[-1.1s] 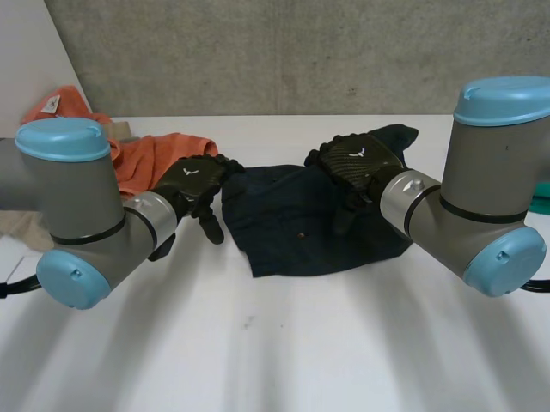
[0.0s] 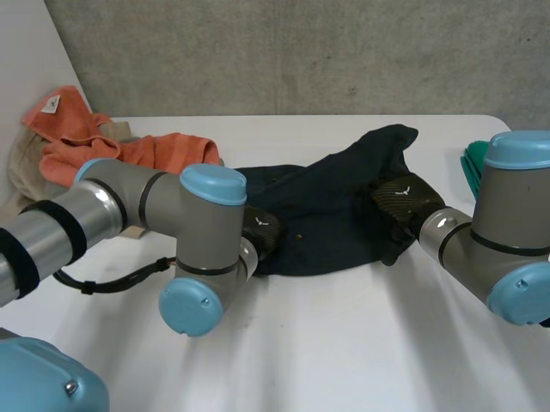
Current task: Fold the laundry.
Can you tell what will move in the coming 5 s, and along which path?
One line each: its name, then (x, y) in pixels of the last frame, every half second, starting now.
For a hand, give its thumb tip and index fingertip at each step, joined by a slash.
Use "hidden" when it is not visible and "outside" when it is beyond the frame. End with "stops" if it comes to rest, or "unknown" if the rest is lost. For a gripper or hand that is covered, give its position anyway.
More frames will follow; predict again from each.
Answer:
dark navy shorts: (320, 211) (307, 199) (283, 228) (287, 261) (284, 258) (282, 254) (287, 251) (291, 248) (294, 245) (296, 242) (291, 187)
left gloved robot hand: (261, 271)/(280, 240) (284, 159)/(305, 130) (337, 142)/(369, 93) (292, 198)/(326, 115) (285, 256)/(315, 194) (277, 313)/(304, 273) (260, 311)/(290, 264) (244, 309)/(276, 255) (256, 305)/(286, 259) (275, 301)/(301, 265) outside
right gloved robot hand: (388, 262)/(361, 204) (402, 245)/(378, 181) (422, 227)/(394, 155) (422, 229)/(389, 165) (404, 239)/(372, 190) (386, 249)/(354, 215) (389, 219)/(363, 188) (392, 189)/(373, 162) (395, 190)/(378, 164) (398, 200)/(381, 174) outside

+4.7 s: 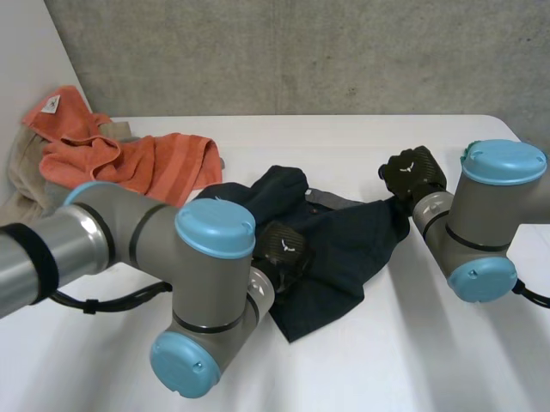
dark navy shorts: (297, 240) (287, 152) (278, 103) (273, 211) (273, 211) (276, 211) (279, 211) (288, 193) (297, 175) (312, 241) (316, 253)
left gloved robot hand: (283, 299)/(308, 268) outside outside (198, 242)/(223, 196) (183, 310)/(209, 249) (190, 289)/(212, 245) (196, 268)/(215, 242) (197, 215)/(214, 189) (197, 163)/(213, 137) (200, 295)/(232, 262) (216, 256)/(243, 223)
right gloved robot hand: (400, 203)/(382, 178) outside outside (381, 276)/(367, 219) (407, 250)/(367, 191) (399, 251)/(367, 207) (391, 252)/(368, 223) (395, 212)/(375, 184) (398, 171)/(381, 144) (443, 264)/(414, 233) (447, 248)/(421, 219)

